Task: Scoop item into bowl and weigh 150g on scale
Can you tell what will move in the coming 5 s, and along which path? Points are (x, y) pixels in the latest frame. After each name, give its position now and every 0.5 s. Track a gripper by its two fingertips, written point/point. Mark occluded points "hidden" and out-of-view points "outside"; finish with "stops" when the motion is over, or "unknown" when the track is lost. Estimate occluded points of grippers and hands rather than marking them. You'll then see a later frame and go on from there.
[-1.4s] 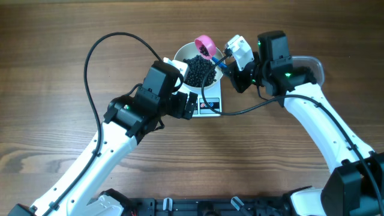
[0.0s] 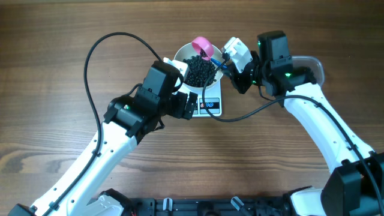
pink scoop with blue handle: (206, 52) (206, 52) (206, 52) (206, 52) (208, 53) (251, 50) (294, 48) (313, 67) (308, 73) (296, 74) (291, 75)
right gripper: (221, 71)/(224, 68) (221, 71)/(224, 68) (221, 71)/(224, 68) (221, 71)/(224, 68) (222, 73)/(224, 70) (258, 70)/(261, 67) (294, 67)/(297, 65) (313, 78)/(316, 77) (308, 84)/(311, 83) (300, 89)/(302, 87) (295, 90)/(297, 88)

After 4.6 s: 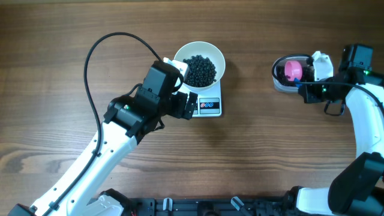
pink scoop with blue handle: (295, 74) (291, 75) (289, 75) (287, 75) (290, 73) (299, 72) (293, 60) (262, 51) (230, 44) (207, 51) (210, 46)
right gripper: (298, 89)/(301, 88) (295, 91)/(297, 88) (292, 91)/(294, 88) (289, 90)/(292, 88) (294, 89)/(297, 86) (302, 88)/(304, 85) (300, 80)/(301, 77) (273, 73)/(275, 70) (245, 67)/(247, 64) (219, 71)/(221, 68) (221, 67)/(224, 64)

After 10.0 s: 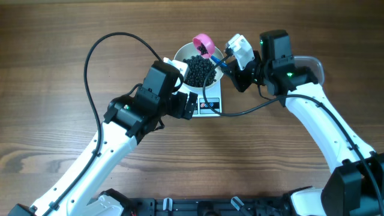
pink scoop with blue handle: (207, 50) (209, 49) (219, 35) (229, 22) (289, 35) (300, 54) (305, 66) (304, 73) (304, 78) stops
right gripper: (220, 70)/(223, 67) (221, 70)/(223, 67) (228, 59)/(230, 56) (235, 48)/(238, 45) (292, 55)/(295, 52) (302, 70)/(305, 67) (306, 79)/(310, 76) (305, 84)/(310, 80) (303, 85)/(315, 77) (304, 89)/(318, 77) (321, 86)/(322, 73)

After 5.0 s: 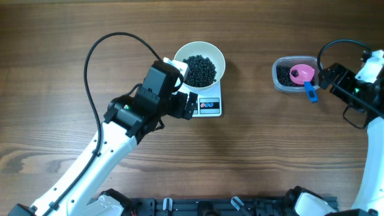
right gripper: (321, 86)/(322, 73) (313, 101)/(316, 89) (316, 97)/(318, 85) (319, 93)/(321, 80) (315, 91)/(319, 72) (306, 96)/(311, 66) (303, 92)/(331, 81) (300, 95)/(341, 94) (294, 102)/(335, 101) (290, 103)/(330, 103) (291, 104)/(331, 105)

